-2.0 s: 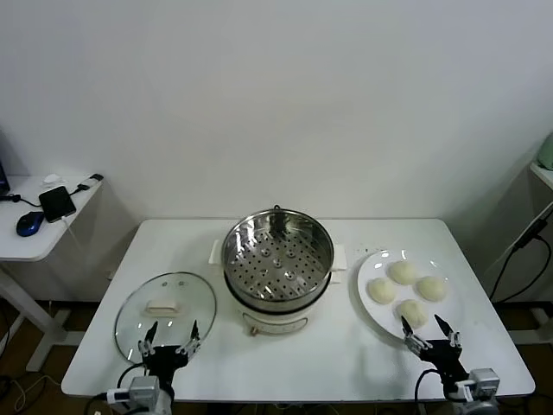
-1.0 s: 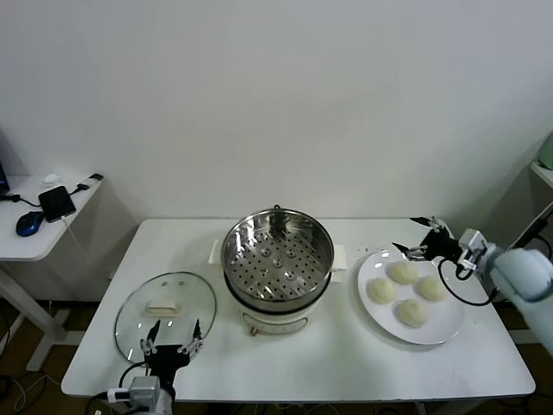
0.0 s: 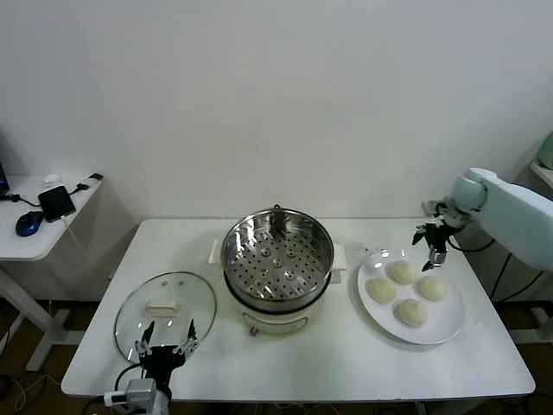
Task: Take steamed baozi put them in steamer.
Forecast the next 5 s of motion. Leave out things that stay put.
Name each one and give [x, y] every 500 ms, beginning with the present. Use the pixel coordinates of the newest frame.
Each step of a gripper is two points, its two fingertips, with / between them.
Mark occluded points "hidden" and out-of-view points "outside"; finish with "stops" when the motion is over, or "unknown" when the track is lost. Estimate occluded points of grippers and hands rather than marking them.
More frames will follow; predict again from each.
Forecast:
white baozi: [402, 272] [402, 272] [390, 249] [379, 225] [316, 214] [288, 232] [279, 237] stops
robot's left gripper: [154, 322]/[192, 320] [155, 325]/[193, 322] [158, 326]/[195, 324] [161, 326]/[199, 325] [165, 323]/[203, 322] [166, 325]/[204, 325] [168, 326]/[206, 325] [167, 327]/[205, 326] [167, 325]/[205, 324] [161, 323]/[199, 321] [162, 325]/[201, 324]
robot's right gripper: [413, 248]/[421, 274] [405, 257]/[411, 282] [403, 261]/[407, 283] [380, 215]/[388, 237] [293, 216]/[318, 232] [271, 231]/[297, 237] [266, 233]/[292, 238] [268, 223]/[298, 232] [348, 204]/[371, 229] [393, 257]/[403, 287] [386, 274]/[391, 303]

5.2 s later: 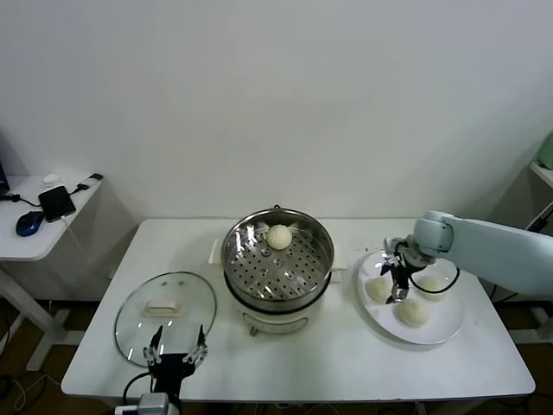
white baozi: [381, 290] [381, 289] [376, 265] [328, 228] [269, 240] [254, 257] [250, 261] stops
robot's left gripper: [162, 326]/[201, 325] [164, 326]/[203, 325] [168, 324]/[207, 323] [168, 318]/[207, 317] [167, 317]/[207, 316] [169, 318]/[208, 317] stops
robot's right gripper: [384, 277]/[388, 306] [379, 279]/[382, 304] [376, 248]/[381, 273] [300, 206]/[304, 233] [262, 238]/[265, 265] [251, 247]/[252, 275] [279, 225]/[284, 255] [389, 241]/[400, 271] [419, 288]/[429, 319] [417, 300]/[424, 330] [413, 299]/[418, 325]

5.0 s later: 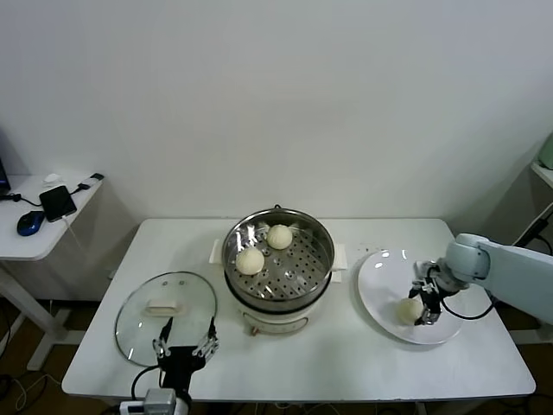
white baozi: [411, 311] [397, 262] [317, 227] [288, 271] [279, 281] [276, 285] stops
white baozi: hidden [431, 288] [431, 288] [431, 288] [431, 288] [431, 288] [431, 288] [431, 288] [431, 288] [431, 288] [395, 241]
robot's right gripper: [413, 299]/[418, 325] [383, 237]/[393, 261] [299, 225]/[325, 242] [272, 273]/[300, 278] [261, 281]/[293, 287] [315, 214]/[346, 232] [415, 230]/[433, 258] [434, 266]/[446, 294] [433, 273]/[442, 301] [435, 275]/[441, 298] [396, 215]/[401, 237]

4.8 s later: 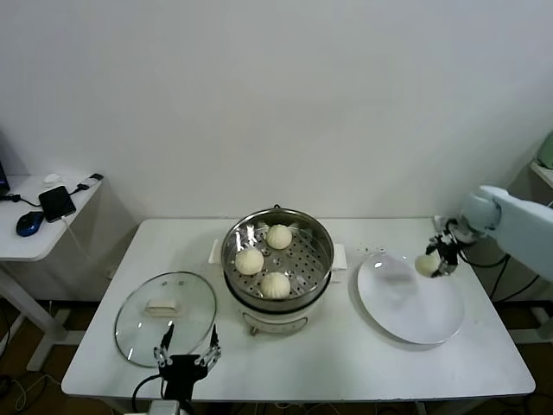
white baozi: [428, 265] [347, 205] [305, 243] [303, 259] stops
robot's left gripper: [174, 324]/[214, 324] [174, 317]/[215, 317] [169, 316]/[209, 315] [169, 316]/[209, 315] [171, 316]/[211, 315] [166, 311]/[207, 310] [162, 307]/[202, 309] [144, 303]/[185, 307] [140, 303]/[166, 315] [148, 303]/[161, 319] [147, 291]/[158, 309]
robot's right gripper: [423, 246]/[428, 268] [337, 197]/[341, 222] [309, 237]/[312, 261] [307, 248]/[309, 273] [298, 230]/[299, 260] [309, 153]/[296, 181] [396, 166]/[370, 183] [432, 247]/[403, 254] [429, 288]/[399, 293] [429, 298]/[398, 303] [429, 305]/[397, 310]

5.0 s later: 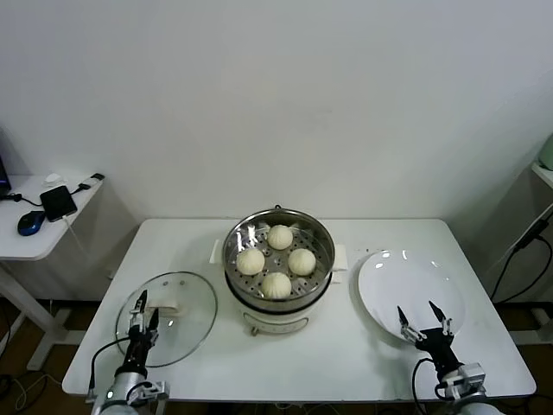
glass lid with white handle: [166, 318] [166, 318] [164, 316] [166, 282] [168, 247] [206, 249] [243, 251] [280, 253] stops
robot's left gripper: [147, 291]/[158, 309] [153, 292]/[159, 302] [155, 294]/[156, 295] [132, 265]/[133, 266] [155, 220]/[156, 222] [226, 212]/[227, 215] [267, 214]/[268, 216] [272, 223]/[272, 225] [268, 226]/[268, 228] [272, 223]/[275, 236] [240, 224]/[259, 249]
robot's right gripper: [429, 305]/[397, 310] [428, 308]/[396, 313] [426, 309]/[394, 314] [430, 308]/[397, 314] [429, 303]/[396, 309] [426, 304]/[394, 311] [430, 308]/[397, 315] [428, 308]/[395, 314] [427, 307]/[394, 313] [424, 309]/[390, 315] [420, 310]/[387, 315]

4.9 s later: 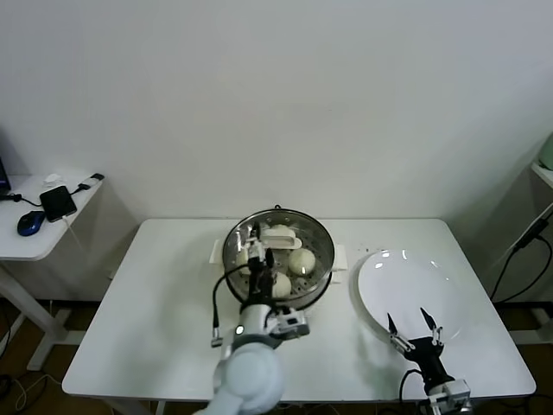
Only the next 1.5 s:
robot's left gripper: [255, 223]/[269, 248] [170, 235]/[208, 248] [153, 281]/[190, 281] [150, 306]/[185, 303]
robot's right gripper: [420, 310]/[387, 316] [419, 305]/[386, 309] [424, 304]/[390, 306] [426, 304]/[393, 305]

